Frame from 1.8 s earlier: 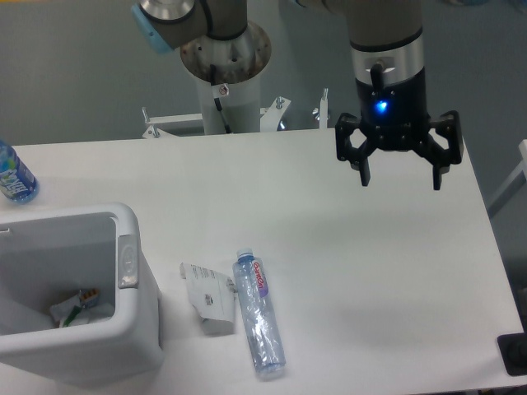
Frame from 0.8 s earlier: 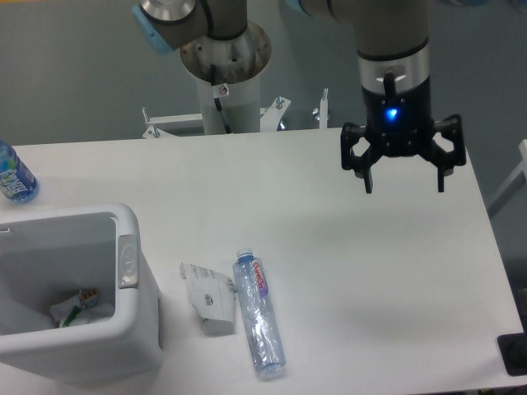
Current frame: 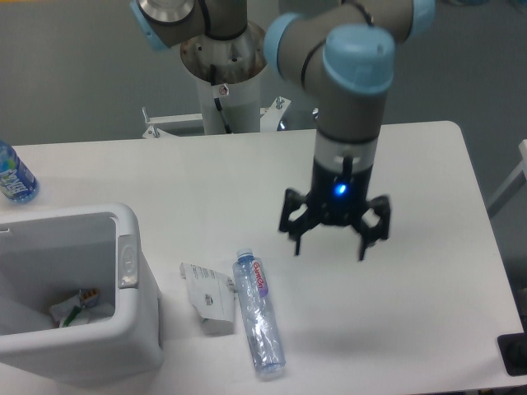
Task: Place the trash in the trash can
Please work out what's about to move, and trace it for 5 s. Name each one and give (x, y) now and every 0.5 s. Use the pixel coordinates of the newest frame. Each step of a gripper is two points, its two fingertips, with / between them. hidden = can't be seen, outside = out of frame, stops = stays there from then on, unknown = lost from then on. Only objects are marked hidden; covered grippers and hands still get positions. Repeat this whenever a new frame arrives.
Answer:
clear plastic water bottle: (259, 314) (259, 314) (259, 314) (259, 314) (259, 314) (261, 313) (265, 312) (272, 309) (290, 303) (243, 300) (196, 296)
gripper: (352, 260)/(294, 255) (322, 290)/(271, 287) (316, 343)/(267, 342) (308, 355)/(260, 356) (299, 356)/(253, 358) (296, 358)/(256, 360) (291, 359)/(262, 361) (296, 361)/(265, 363) (342, 356)/(302, 360) (355, 340)/(309, 344) (259, 339)/(204, 334)

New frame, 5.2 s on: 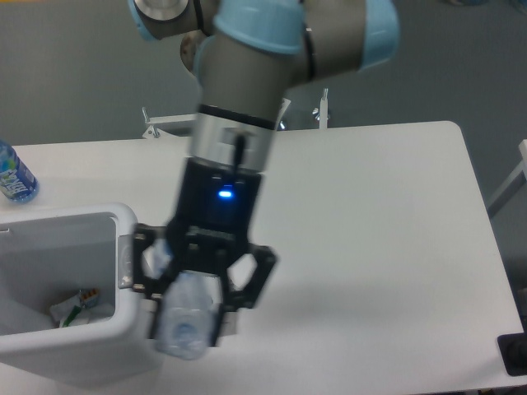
clear plastic water bottle: (180, 295) (126, 283) (86, 285) (72, 304) (94, 311) stops
gripper: (210, 337)/(154, 329) (129, 324)/(76, 313) (102, 334)/(49, 320) (93, 350)/(27, 331) (115, 333)/(33, 312) (255, 318)/(180, 318) (312, 303)/(248, 316) (294, 298)/(239, 309) (283, 305)/(234, 316) (271, 287)/(225, 294) (251, 280)/(206, 278)

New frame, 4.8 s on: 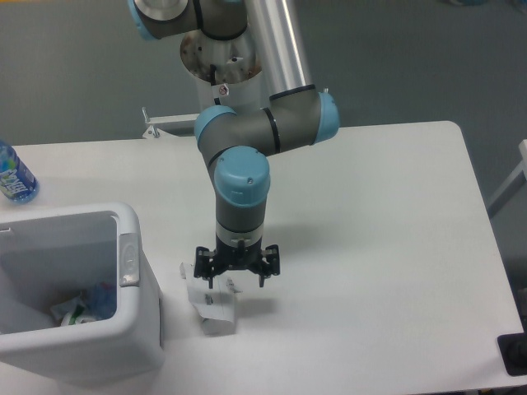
white plastic wrapper: (211, 298) (211, 298) (211, 298) (213, 300) (215, 302) (220, 305) (219, 307) (225, 304) (253, 286) (212, 265) (92, 263)
gripper: (261, 282)/(215, 284) (237, 273)/(194, 269) (227, 275)/(183, 270) (228, 289)/(185, 285) (238, 296)/(194, 293) (245, 300)/(202, 298) (236, 302)/(217, 301) (239, 302)/(238, 302) (273, 282)/(272, 282) (238, 272)/(236, 272) (113, 266)/(111, 265)

